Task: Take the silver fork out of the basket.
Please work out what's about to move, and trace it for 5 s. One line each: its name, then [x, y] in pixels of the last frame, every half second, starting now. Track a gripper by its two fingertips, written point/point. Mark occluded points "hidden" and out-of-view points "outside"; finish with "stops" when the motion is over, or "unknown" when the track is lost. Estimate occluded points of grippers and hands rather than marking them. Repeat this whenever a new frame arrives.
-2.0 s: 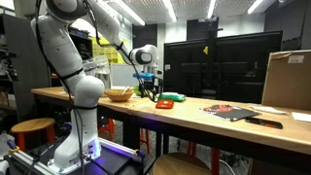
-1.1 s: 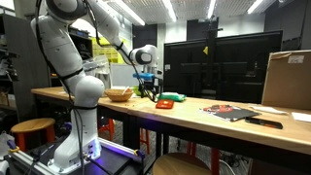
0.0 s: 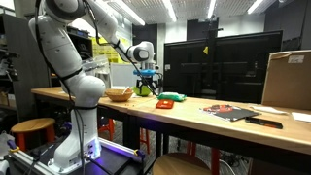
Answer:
gripper: [153, 95]/[141, 94] [146, 87]/[135, 86] [138, 85]/[128, 84] [135, 87]/[125, 86] [131, 87]/[121, 86] [130, 87]/[120, 86] [130, 87]/[120, 86] [130, 87]/[120, 86] [127, 88]/[117, 88] [123, 90]/[113, 90] [123, 88]/[113, 89]

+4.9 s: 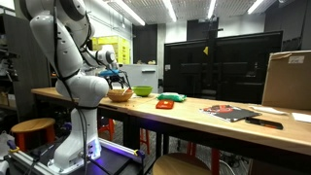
silver fork: [124, 91] [124, 91] [124, 91] [124, 91] [124, 91] [124, 91] [124, 92] [123, 92] [122, 89] [125, 86] [130, 82]
gripper: [122, 89]/[112, 89] [128, 88]/[118, 89] [131, 89]/[121, 89] [128, 90]/[118, 89] [127, 90]/[117, 90] [127, 91]/[118, 90] [125, 92]/[121, 92] [123, 92]/[123, 92] [122, 90]/[122, 90] [123, 84]/[122, 84] [130, 81]/[130, 81]

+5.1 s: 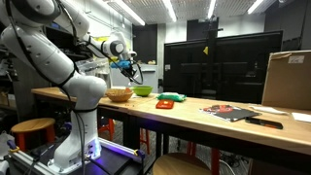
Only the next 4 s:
silver fork: [131, 81] [136, 84] [140, 91] [142, 96] [142, 98] [142, 100] stops
gripper: [131, 81]/[131, 81] [138, 84]/[137, 84] [142, 89]/[142, 89] [144, 95]/[144, 94] [144, 97]/[144, 97] [144, 98]/[143, 98] [145, 98]/[141, 97] [146, 97]/[138, 95] [141, 89]/[132, 89]

